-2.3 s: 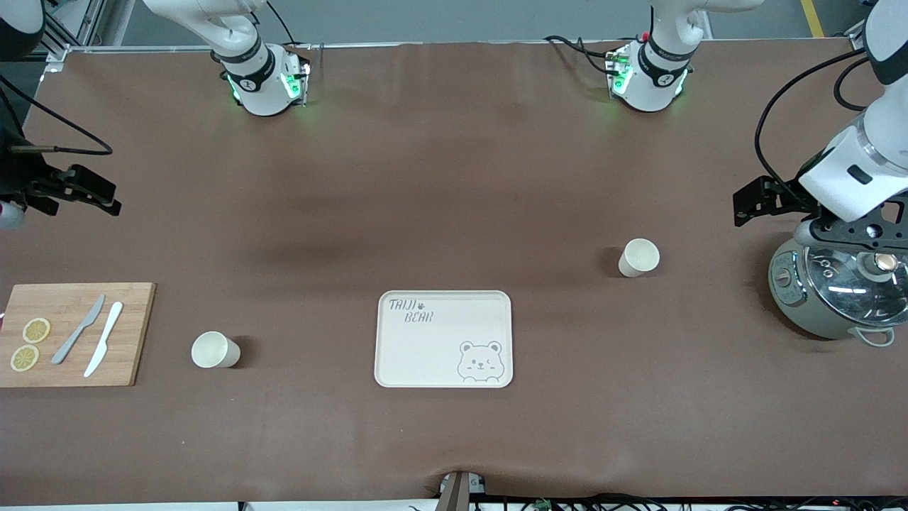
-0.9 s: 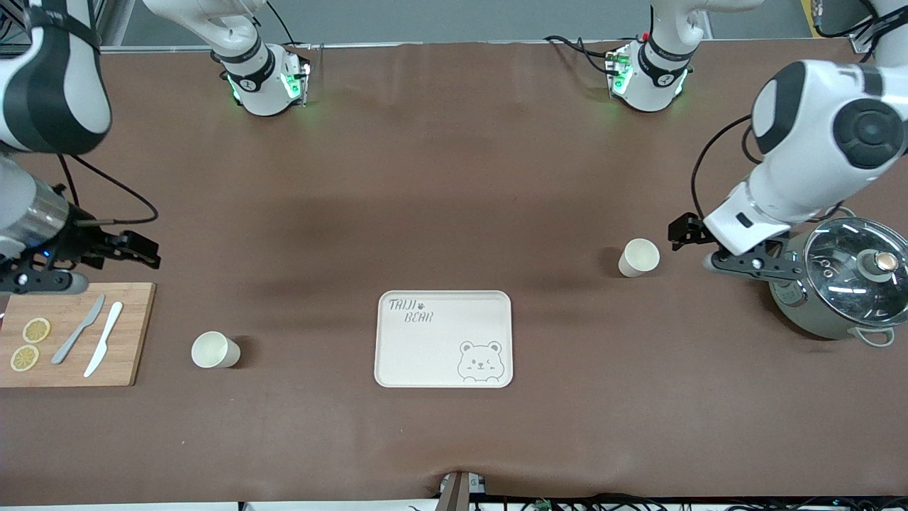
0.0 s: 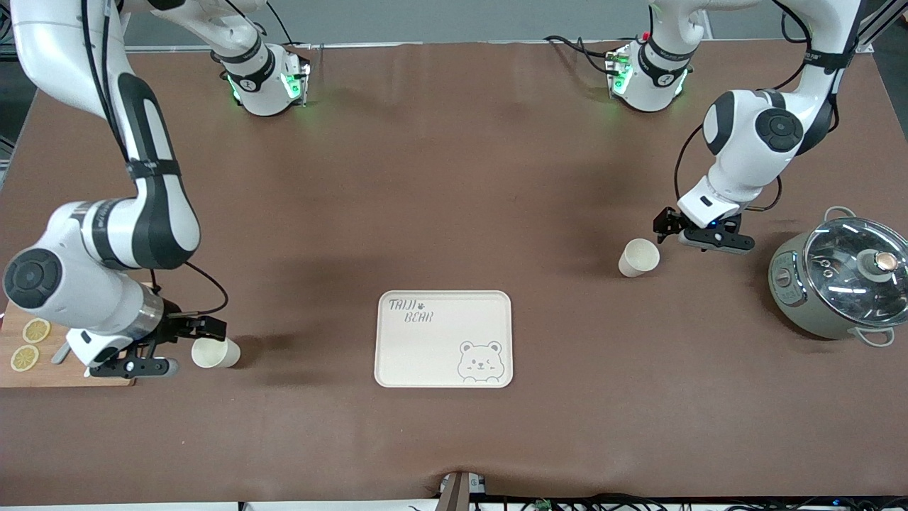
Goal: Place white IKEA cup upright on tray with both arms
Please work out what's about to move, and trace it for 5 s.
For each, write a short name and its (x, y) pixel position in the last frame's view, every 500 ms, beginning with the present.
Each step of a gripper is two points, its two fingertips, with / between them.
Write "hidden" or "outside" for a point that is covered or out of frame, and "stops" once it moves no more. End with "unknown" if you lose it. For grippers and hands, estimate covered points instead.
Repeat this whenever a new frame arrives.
white cup: (214, 351) (214, 351) (216, 351) (220, 352) (232, 359) (270, 360) (312, 349) (351, 335) (390, 321) (398, 319) (397, 319)
white cup: (638, 257) (638, 257) (638, 257) (638, 257) (641, 263) (618, 274) (580, 290) (539, 307) (499, 324) (484, 330) (476, 333)
robot's left gripper: (660, 241)/(700, 248) (651, 249)/(691, 257) (640, 258)/(678, 266) (639, 262)/(664, 266) (651, 269)/(652, 269) (636, 280)/(637, 280) (581, 292)/(583, 292) (530, 312)/(531, 312) (506, 327)/(508, 327) (500, 332)/(502, 332) (487, 334)/(488, 334)
robot's right gripper: (179, 338)/(222, 337) (201, 351)/(241, 350) (211, 351)/(249, 349) (229, 351)/(239, 351) (238, 359)/(239, 359) (279, 359)/(280, 359) (339, 344)/(341, 344) (382, 327)/(384, 327) (407, 319)/(408, 319) (407, 321)/(413, 322) (387, 325)/(422, 330)

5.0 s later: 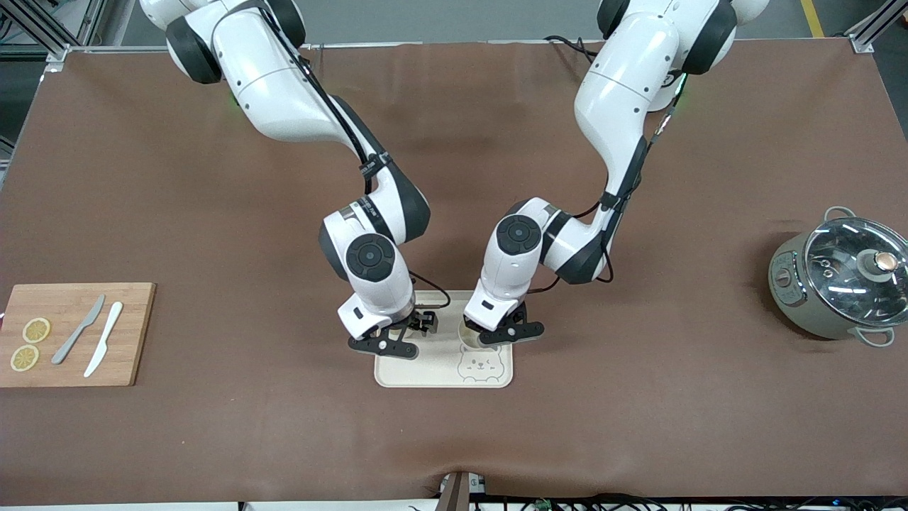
robot's left gripper: (487, 334)/(488, 333) (483, 337)/(497, 335) (510, 349)/(552, 339) (590, 347)/(640, 342) (658, 349)/(709, 351) (711, 307)/(762, 311) (728, 239)/(783, 244) (742, 181)/(801, 191) (747, 179)/(807, 185) (761, 182)/(824, 188) (760, 184)/(824, 189)
robot's right gripper: (385, 326)/(422, 331) (332, 339)/(374, 348) (246, 353)/(294, 359) (180, 342)/(229, 346) (116, 296)/(165, 298) (97, 248)/(146, 249) (62, 223)/(116, 222) (48, 214)/(105, 214) (28, 225)/(84, 228) (30, 229)/(85, 233) (38, 231)/(93, 234)

